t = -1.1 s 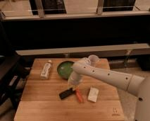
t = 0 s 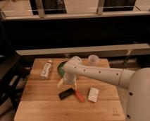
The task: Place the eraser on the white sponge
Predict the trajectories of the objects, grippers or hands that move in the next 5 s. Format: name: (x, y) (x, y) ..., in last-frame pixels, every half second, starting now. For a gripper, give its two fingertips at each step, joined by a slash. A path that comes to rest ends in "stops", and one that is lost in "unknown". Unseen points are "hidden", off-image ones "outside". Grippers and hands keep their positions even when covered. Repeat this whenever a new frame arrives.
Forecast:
black rectangular eraser: (67, 94) (67, 94) (68, 93) (69, 93) (70, 93) (71, 93) (72, 93) (73, 93) (74, 93) (77, 92) (80, 91)
robot's right gripper: (75, 89)/(59, 88) (73, 90)/(57, 89) (74, 91)/(59, 90) (75, 92)/(60, 91) (71, 92)/(65, 92) (69, 92)/(67, 92) (72, 90)/(71, 89) (77, 88)/(76, 88) (81, 88)/(80, 88) (86, 89)/(78, 86) (88, 89)/(79, 85)

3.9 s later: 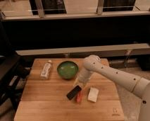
black rectangular eraser: (74, 93) (77, 92) (79, 91) (82, 91) (85, 90) (88, 90) (90, 89) (93, 88) (93, 89) (93, 89) (93, 91)
robot's right gripper: (79, 88)/(78, 88) (85, 89)/(78, 86) (88, 89)/(79, 85) (87, 88)/(81, 85) (85, 86)/(84, 86) (89, 84)/(89, 83) (99, 86)/(93, 83) (99, 85)/(96, 84) (99, 86)/(96, 84) (99, 86)/(95, 85) (103, 89)/(91, 84)

